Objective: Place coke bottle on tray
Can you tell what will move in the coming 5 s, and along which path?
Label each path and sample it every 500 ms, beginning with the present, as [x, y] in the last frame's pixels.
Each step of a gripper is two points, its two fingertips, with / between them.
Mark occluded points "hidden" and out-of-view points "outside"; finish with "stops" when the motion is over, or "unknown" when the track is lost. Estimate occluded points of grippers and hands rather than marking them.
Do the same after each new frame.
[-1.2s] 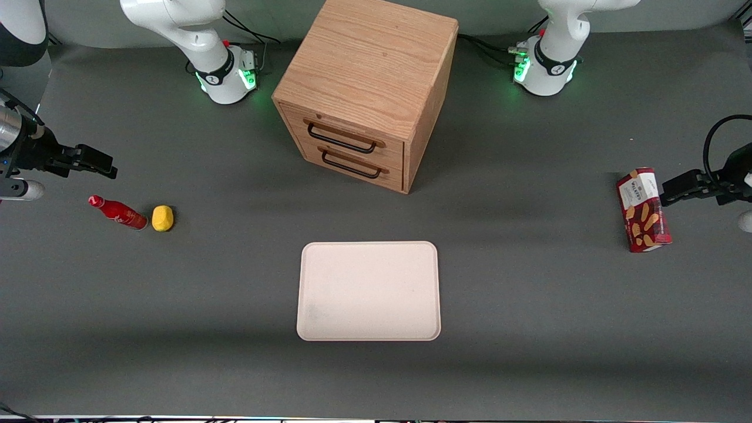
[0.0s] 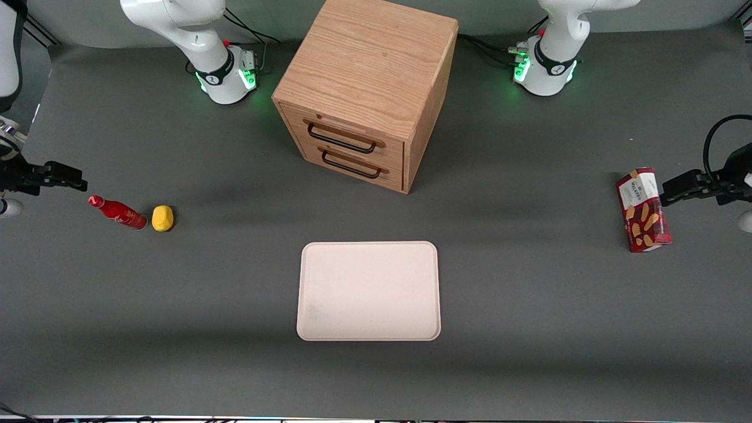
red coke bottle: [119, 213] [119, 213] [119, 213] [119, 213] [119, 213] [117, 214] [104, 222] [101, 235] [158, 258] [249, 294] [298, 309]
gripper: [41, 191]/[85, 187] [50, 209]/[88, 202] [75, 209]/[109, 201] [83, 207]/[116, 198] [91, 206]/[116, 199] [100, 205]/[111, 202] [76, 211]/[88, 207] [69, 222]/[84, 217] [115, 249]/[131, 244] [238, 287]/[253, 284] [285, 303]/[297, 300]

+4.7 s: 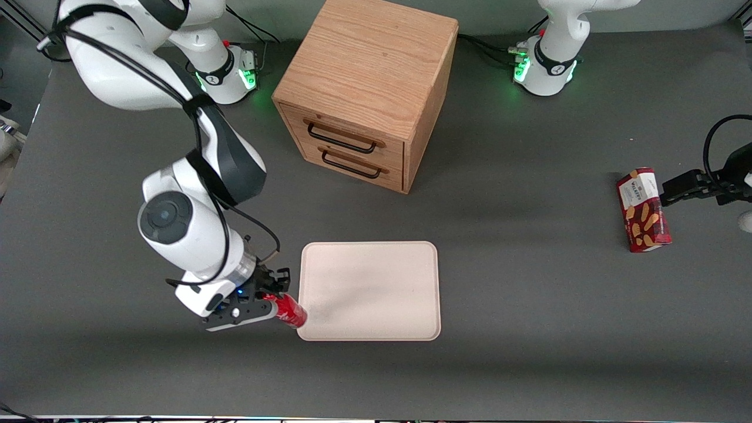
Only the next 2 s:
red coke bottle: [287, 309] [305, 309] [314, 309] stops
gripper: [266, 298]/[279, 295] [291, 301]/[303, 298] [291, 302]/[306, 298] [278, 304]/[313, 295] [259, 300]/[296, 295]

